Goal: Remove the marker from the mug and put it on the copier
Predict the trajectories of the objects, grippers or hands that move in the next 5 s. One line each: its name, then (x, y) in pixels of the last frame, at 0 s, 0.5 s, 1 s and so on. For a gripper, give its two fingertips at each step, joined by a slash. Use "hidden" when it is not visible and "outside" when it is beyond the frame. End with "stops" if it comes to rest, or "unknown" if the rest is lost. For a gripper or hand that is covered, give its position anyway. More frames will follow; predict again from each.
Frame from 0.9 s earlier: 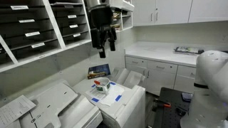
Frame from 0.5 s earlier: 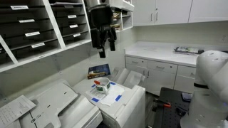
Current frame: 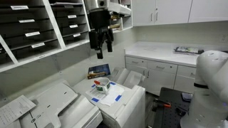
marker with orange-red cap: (101, 85) (101, 85) (101, 85) (101, 85) (101, 85) (101, 85) (101, 85) (101, 84) (100, 84) (98, 77) (109, 79)
gripper: (109, 52)/(101, 58) (97, 62)/(93, 69) (94, 65)/(90, 72) (98, 70)/(96, 77) (100, 74)/(99, 80) (99, 79)/(99, 83) (100, 80)/(100, 85) (102, 82)/(101, 87) (99, 84)/(99, 85) (97, 77)/(97, 79) (108, 78)/(109, 80)

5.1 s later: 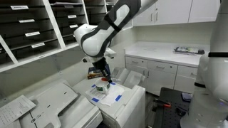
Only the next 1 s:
marker with orange-red cap: (111, 80) (113, 90) (114, 99)
gripper: (109, 80)/(110, 82) (111, 95)/(113, 97) (110, 97)/(113, 100)

